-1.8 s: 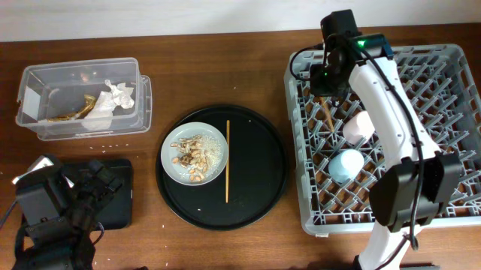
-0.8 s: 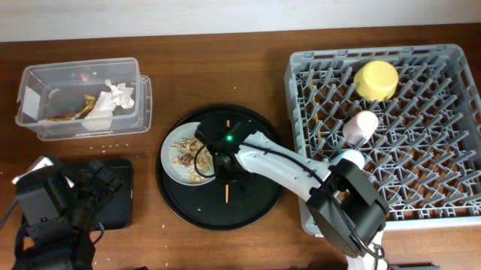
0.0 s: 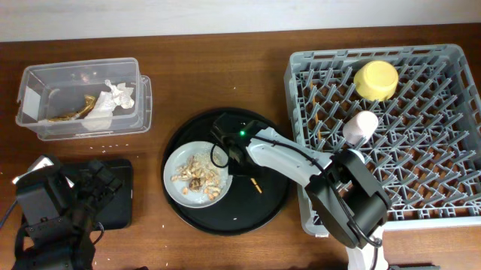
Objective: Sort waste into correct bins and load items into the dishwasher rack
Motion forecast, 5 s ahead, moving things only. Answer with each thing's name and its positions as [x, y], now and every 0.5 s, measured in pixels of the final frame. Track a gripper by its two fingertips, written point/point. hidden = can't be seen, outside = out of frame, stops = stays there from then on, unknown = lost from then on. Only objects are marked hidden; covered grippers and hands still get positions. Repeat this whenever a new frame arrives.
wooden chopstick: [240, 158] [250, 144] [313, 107] [319, 107] stops
small pale grey plate: [198, 174] [198, 176] [198, 176] [198, 176] [198, 176] [198, 176] [198, 176] [198, 176] [198, 176] [189, 187] [119, 176]
rice and food scraps: [198, 176] [199, 178] [199, 178] [199, 178] [199, 178] [199, 178] [199, 178] [199, 177] [198, 175] [190, 184] [124, 181]
robot's left gripper: [73, 198]/[106, 164] [73, 198]/[106, 164] [73, 198]/[106, 164] [73, 198]/[106, 164] [73, 198]/[106, 164] [145, 198]/[172, 178] [212, 183]/[249, 182] [226, 176]/[243, 175] [231, 175]/[232, 175] [221, 180]/[221, 180] [147, 149]/[147, 149]
robot's right gripper: [245, 172]/[252, 172] [252, 172]/[253, 172] [333, 108]/[333, 108] [309, 120]/[323, 122] [342, 117]/[375, 132] stops

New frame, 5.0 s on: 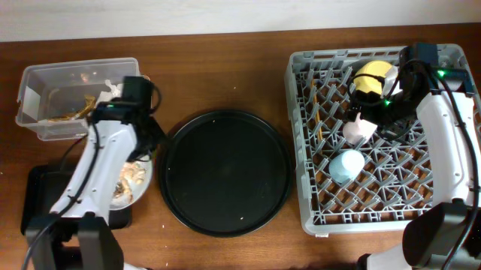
small pale grey plate: [119, 176] [104, 176] [91, 175] [120, 173] [193, 169] [219, 165] [222, 166] [222, 166] [257, 143] [317, 106] [350, 77]
rice and food scraps: [124, 181] [92, 189] [93, 195] stops
robot's left gripper: [147, 149]/[147, 149] [108, 142]/[108, 142] [73, 150]/[73, 150] [95, 156]/[95, 156] [235, 150]/[235, 150] [243, 153]/[269, 151] [70, 172]/[109, 143] [52, 185]/[88, 150] stops
robot's right gripper: [344, 118]/[378, 132] [344, 118]/[378, 132] [344, 118]/[378, 132] [344, 118]/[378, 132] [344, 118]/[378, 132] [344, 117]/[378, 132] [340, 118]/[372, 133] [233, 154]/[268, 148] [245, 153]/[265, 151] [263, 141]/[263, 141] [392, 92]/[392, 92]

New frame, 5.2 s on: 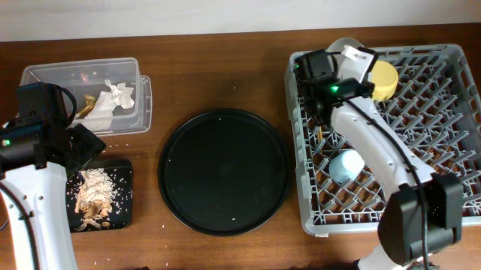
small pale grey plate: [343, 73] [335, 90] stops
robot's left gripper: [52, 185]/[88, 151] [52, 185]/[88, 151] [52, 185]/[88, 150] [52, 185]/[88, 150] [52, 185]/[88, 150] [52, 185]/[88, 150] [71, 202]/[108, 171] [115, 193]/[156, 188] [117, 173]/[157, 170] [112, 175]/[153, 170] [112, 175]/[153, 170]
robot's right gripper: [370, 86]/[370, 87] [347, 96]/[399, 106] [357, 189]/[404, 197] [313, 175]/[349, 156] [345, 162]/[385, 162] [349, 161]/[388, 163] stops

